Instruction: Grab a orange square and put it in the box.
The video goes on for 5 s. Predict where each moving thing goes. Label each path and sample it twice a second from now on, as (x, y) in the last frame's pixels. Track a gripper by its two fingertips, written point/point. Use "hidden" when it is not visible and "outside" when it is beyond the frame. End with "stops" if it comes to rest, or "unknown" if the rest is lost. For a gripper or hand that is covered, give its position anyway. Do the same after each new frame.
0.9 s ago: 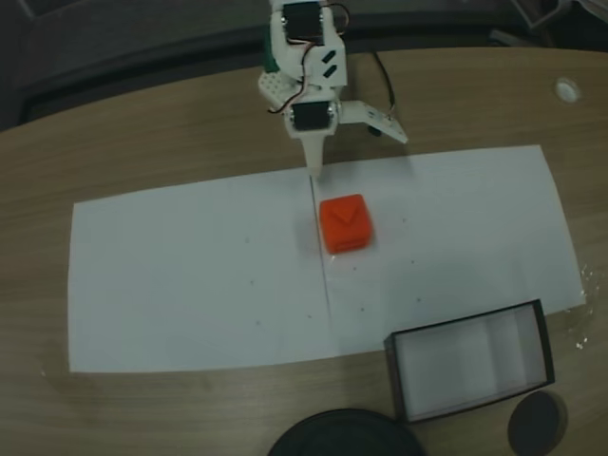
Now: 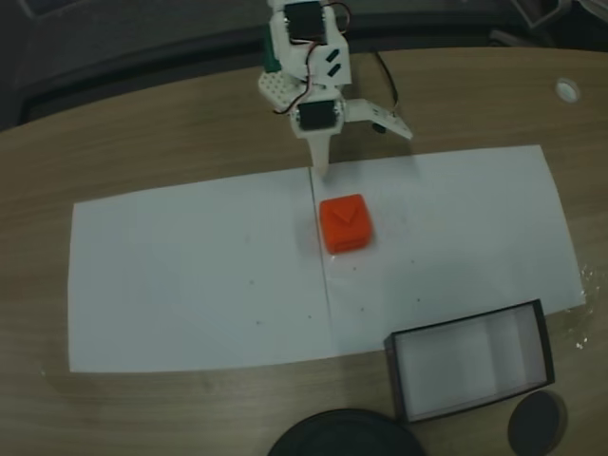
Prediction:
orange cube: (345, 223) (345, 223) (345, 223) (345, 223) (345, 223) (345, 223) (354, 221) (432, 215) (552, 223) (512, 288) (472, 353)
gripper: (323, 175)/(323, 175) (323, 175)/(323, 175) (323, 175)/(323, 175) (332, 160)/(336, 165) (346, 174)/(361, 214) (344, 191)/(357, 240) (338, 206)/(346, 248) (425, 205)/(447, 232) (548, 240)/(581, 256) (483, 327)/(507, 353) (469, 329)/(502, 371)

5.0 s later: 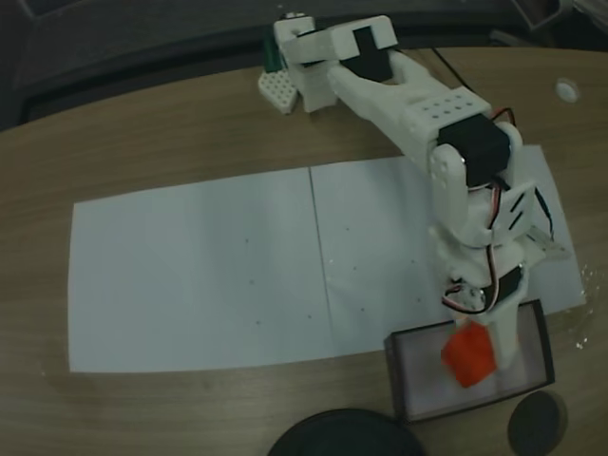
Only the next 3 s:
orange cube: (472, 353) (457, 363) (442, 372) (433, 377) stops
gripper: (469, 329)/(502, 371) (425, 291)/(427, 295) (296, 45)/(296, 45) (294, 2)/(294, 2) (299, 48)/(299, 48) (308, 178)/(308, 178) (313, 175)/(313, 175)

